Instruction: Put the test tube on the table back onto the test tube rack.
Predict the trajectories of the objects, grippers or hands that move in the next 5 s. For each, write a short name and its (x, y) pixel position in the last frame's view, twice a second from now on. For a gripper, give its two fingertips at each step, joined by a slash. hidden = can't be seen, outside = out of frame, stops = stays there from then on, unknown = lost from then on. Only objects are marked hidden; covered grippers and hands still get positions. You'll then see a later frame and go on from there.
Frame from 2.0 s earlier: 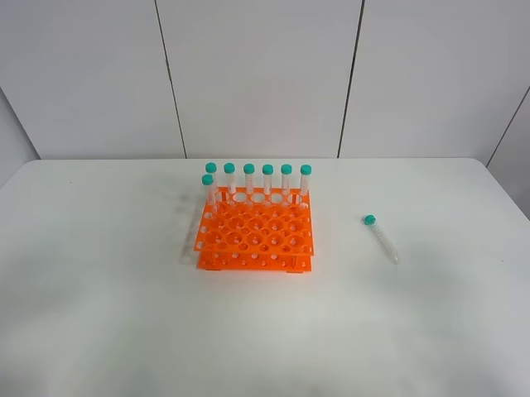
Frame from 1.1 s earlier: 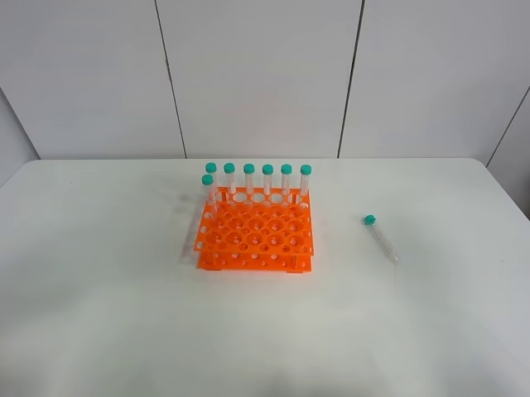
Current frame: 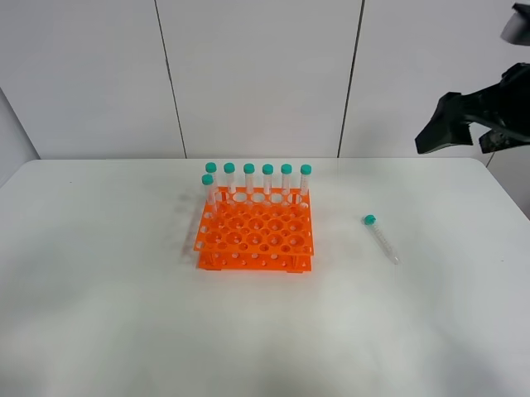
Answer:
right gripper: (418, 151)/(484, 151) (392, 200)/(448, 196) (366, 224)/(416, 214) (361, 244)/(409, 234) (359, 256)/(406, 247) (360, 257)/(405, 249) (360, 257)/(405, 249) (360, 258)/(404, 250) (362, 259)/(403, 252) (368, 260)/(402, 254) (375, 260)/(399, 256)

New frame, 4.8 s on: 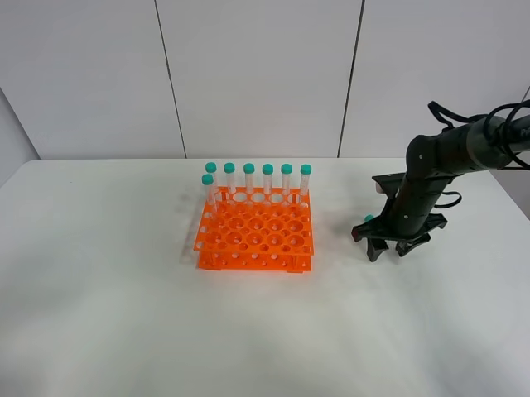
clear test tube with teal cap: (382, 238) (379, 238) (377, 235) (375, 216) (358, 144) (298, 90) (236, 58) (204, 49) (212, 85) (218, 125) (227, 149)
right gripper: (372, 261)/(401, 256) (379, 259)/(396, 256) (382, 255)/(393, 253) (380, 236)/(390, 234) (364, 168)/(375, 164) (306, 116)/(317, 113) (245, 87)/(256, 83) (213, 83)/(224, 77) (219, 120)/(232, 116) (223, 159)/(236, 154) (231, 181)/(244, 175)

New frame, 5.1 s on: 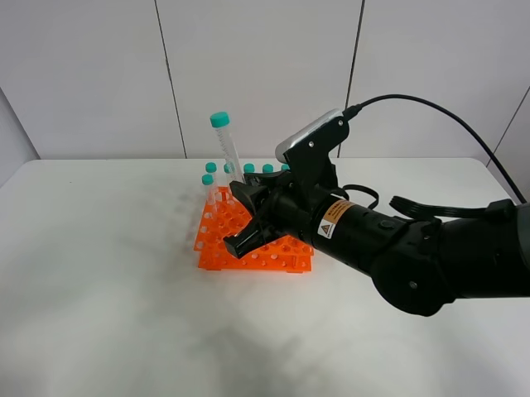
left gripper: outside outside outside outside outside (140, 147)/(112, 142) (169, 144)/(142, 139) (206, 141)/(181, 136) (236, 132)/(210, 128) (249, 133)/(223, 128) (249, 133)/(227, 129)

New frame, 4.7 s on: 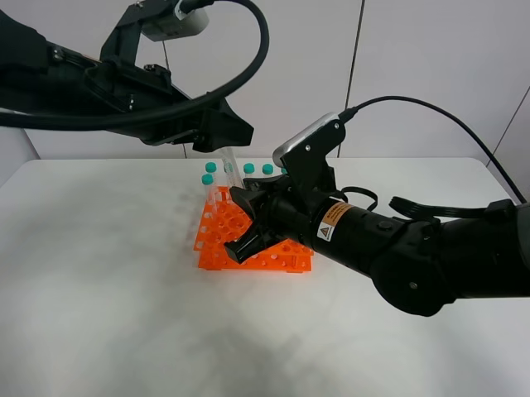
clear test tube with teal cap: (229, 159) (231, 157) (233, 155) (235, 155) (237, 155) stops
left gripper: (251, 136)/(225, 131) (249, 131)/(228, 127) (247, 125)/(231, 123) (248, 124)/(236, 121) (250, 123)/(240, 120) stops
right gripper: (234, 190)/(247, 183) (234, 187)/(248, 180) (235, 184)/(248, 178) (234, 184)/(250, 176) (233, 187)/(253, 175) (232, 193)/(260, 174) (245, 206)/(276, 183) (274, 208)/(304, 186) (332, 195)/(359, 179) (370, 188)/(392, 173) (393, 177)/(412, 158)

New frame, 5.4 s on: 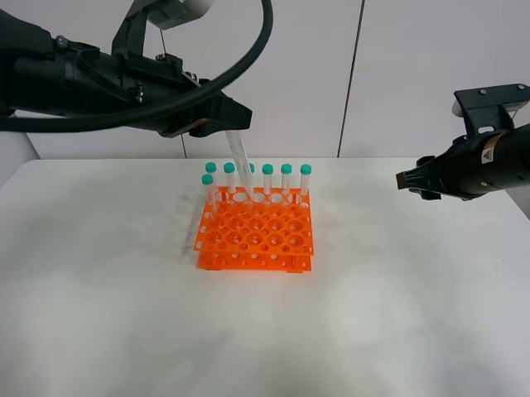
clear test tube with teal cap: (239, 154) (238, 156) (238, 156) (238, 156) (238, 156) (238, 156) (237, 156) (237, 156) (237, 156) (236, 156) (215, 150)
left gripper: (250, 120)/(240, 117) (249, 122)/(239, 119) (249, 122)/(239, 119) (249, 122)/(239, 119) (249, 122)/(239, 119) (249, 122)/(239, 119) (249, 122)/(239, 119) (249, 122)/(239, 120) (249, 122)/(239, 120) (248, 122)/(238, 120) (223, 117)/(213, 113)
right gripper: (402, 178)/(421, 160) (425, 178)/(440, 149) (446, 170)/(464, 140) outside outside outside outside outside outside outside outside

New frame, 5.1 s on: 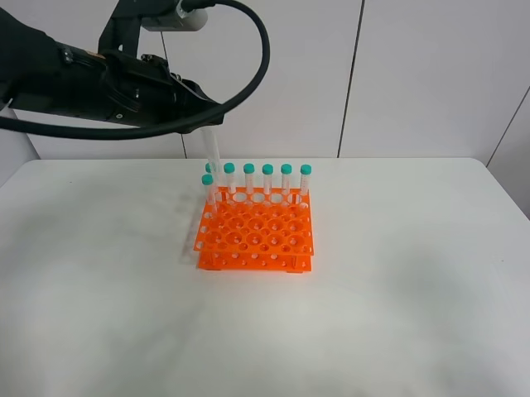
clear test tube with teal cap: (212, 149) (210, 164) (219, 161) (224, 170) (228, 179) (232, 188) (230, 181) (228, 181) (228, 181) (228, 191) (229, 200)
left gripper: (219, 117)/(209, 112) (219, 135)/(210, 130) (227, 132)/(219, 127) (230, 143)/(223, 138) (234, 154)/(227, 149) (238, 165)/(232, 160) (235, 157)/(229, 152) (233, 157)/(227, 152) (232, 156)/(226, 152) (233, 167)/(227, 162) (233, 177)/(228, 172)

